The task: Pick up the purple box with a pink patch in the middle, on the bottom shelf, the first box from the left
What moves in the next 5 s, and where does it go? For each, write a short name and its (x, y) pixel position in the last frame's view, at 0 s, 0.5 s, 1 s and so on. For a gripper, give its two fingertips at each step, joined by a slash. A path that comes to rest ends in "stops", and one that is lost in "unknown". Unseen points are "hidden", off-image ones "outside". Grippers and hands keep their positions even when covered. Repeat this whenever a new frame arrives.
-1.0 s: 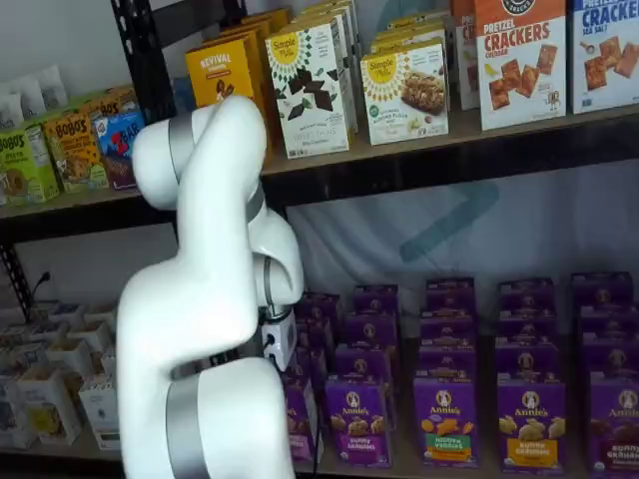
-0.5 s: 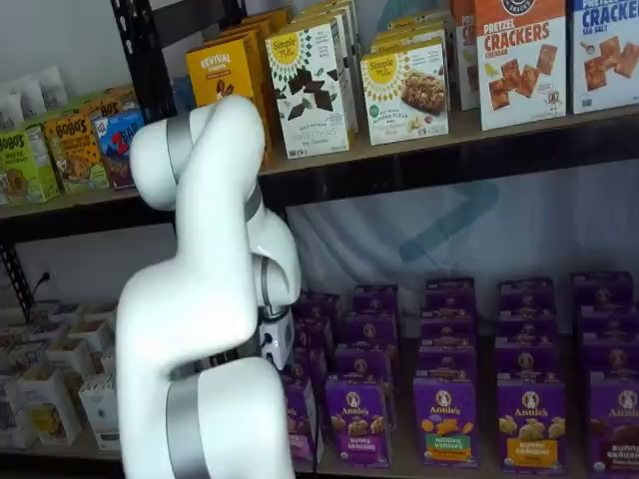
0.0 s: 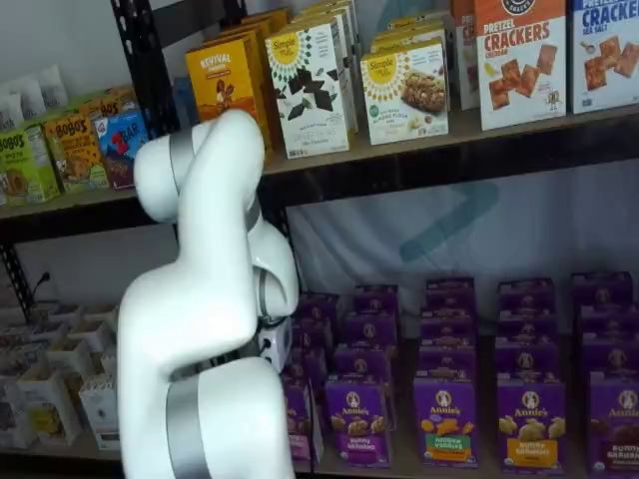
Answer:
gripper: (275, 395)/(286, 363) (282, 397)/(292, 365) (285, 405)/(296, 374) (286, 414)/(296, 383) (286, 416)/(295, 389) (287, 416)/(295, 392) (287, 415)/(294, 391) (287, 413)/(293, 394) stops

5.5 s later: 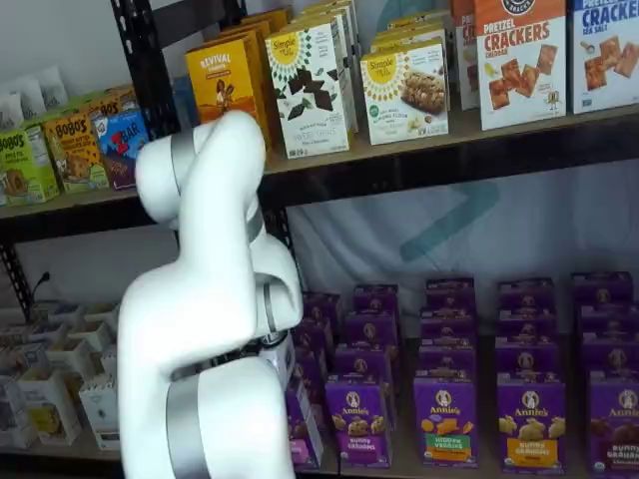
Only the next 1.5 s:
purple box with pink patch: (286, 423) (292, 418) (295, 409) (292, 402)
gripper: (284, 409)/(288, 395) (287, 404)/(291, 388) (294, 394)/(299, 378) (287, 381)/(292, 365)

